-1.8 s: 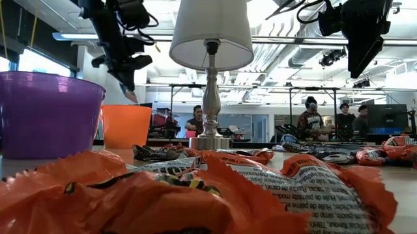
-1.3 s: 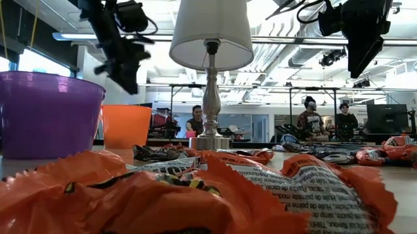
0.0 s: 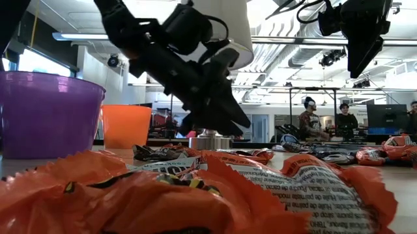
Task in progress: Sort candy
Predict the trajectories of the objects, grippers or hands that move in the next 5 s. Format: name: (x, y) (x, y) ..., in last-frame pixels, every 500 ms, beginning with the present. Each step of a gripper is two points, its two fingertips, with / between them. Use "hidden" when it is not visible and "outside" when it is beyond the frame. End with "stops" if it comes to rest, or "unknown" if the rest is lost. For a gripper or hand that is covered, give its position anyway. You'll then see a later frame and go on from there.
small silver-wrapped candy: (251, 153) (251, 153) (251, 153) (250, 153) (239, 125) (229, 98) (162, 78) (123, 72) (126, 83) (128, 86) hidden
robot's left gripper: (242, 135)/(249, 128) (238, 137)/(248, 133) (243, 139)/(256, 134) (238, 158)/(251, 155) (241, 156)/(242, 155) (226, 97)/(226, 97) (144, 60)/(144, 60) (121, 78)/(121, 78) (126, 86)/(127, 86) (125, 85)/(130, 84) (146, 86)/(149, 82)

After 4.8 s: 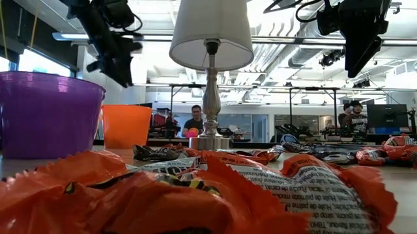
dark brown candy bar: (215, 153) (215, 153) (215, 153) (215, 152) (215, 150) (216, 148) (171, 114) (97, 58) hidden hidden hidden
robot's left gripper: (129, 86)/(133, 85) (180, 83)/(184, 77) (216, 123)/(221, 119) (222, 128)/(228, 126) (218, 155)/(225, 154) (218, 161)/(220, 162) (196, 102)/(197, 102) (96, 63)/(97, 64) (74, 77)/(80, 81) (118, 86)/(117, 86) (146, 130)/(139, 134)

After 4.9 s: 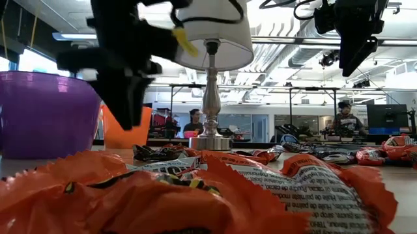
dark brown candy bar: (159, 154) (160, 154) (162, 153) (158, 144) (155, 135) (143, 116) (97, 58) hidden hidden hidden hidden
robot's left gripper: (138, 127)/(132, 130) (165, 128)/(159, 131) (170, 160)/(164, 165) (168, 163)/(168, 164) (160, 156)/(160, 157) (157, 111)/(157, 111) (102, 53)/(102, 53) (75, 62)/(77, 63) (129, 55)/(131, 53) (225, 83)/(228, 79) (245, 117)/(254, 111)

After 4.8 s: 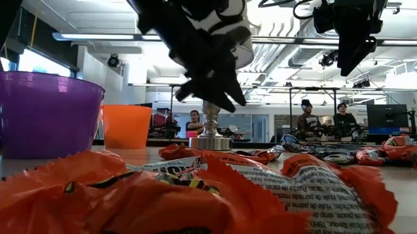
dark brown candy bar: (267, 154) (267, 154) (267, 154) (267, 154) (262, 151) (225, 98) (136, 83) (85, 80) hidden hidden hidden
robot's left gripper: (235, 111)/(244, 105) (260, 132)/(270, 127) (262, 150)/(277, 146) (262, 159)/(275, 158) (256, 155)/(257, 155) (217, 99)/(218, 99) (129, 70)/(129, 71) (78, 81)/(80, 81) (103, 78)/(108, 77) (149, 98)/(149, 97) (176, 118)/(169, 120)

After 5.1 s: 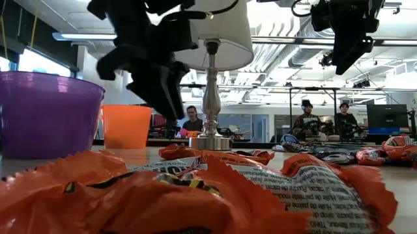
orange-wrapped candy: (182, 153) (183, 153) (184, 154) (185, 154) (171, 121) (120, 53) (48, 2) hidden hidden hidden hidden
robot's left gripper: (182, 119)/(175, 121) (188, 143)/(183, 145) (187, 164)/(182, 167) (186, 163)/(185, 163) (176, 128)/(175, 128) (125, 47)/(125, 46) outside outside outside (92, 33)/(94, 27) (190, 113)/(188, 112)

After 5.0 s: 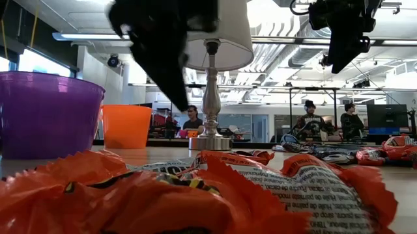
orange-wrapped candy: (248, 158) (248, 158) (248, 159) (244, 158) (240, 158) (215, 130) (159, 60) (75, 19) (3, 9) hidden hidden
robot's left gripper: (190, 113)/(188, 112) (245, 133)/(246, 132) (249, 159)/(249, 162) (244, 167)/(243, 172) (241, 169)/(241, 169) (218, 148)/(218, 148) (178, 46)/(178, 46) (85, 18)/(85, 18) outside outside outside

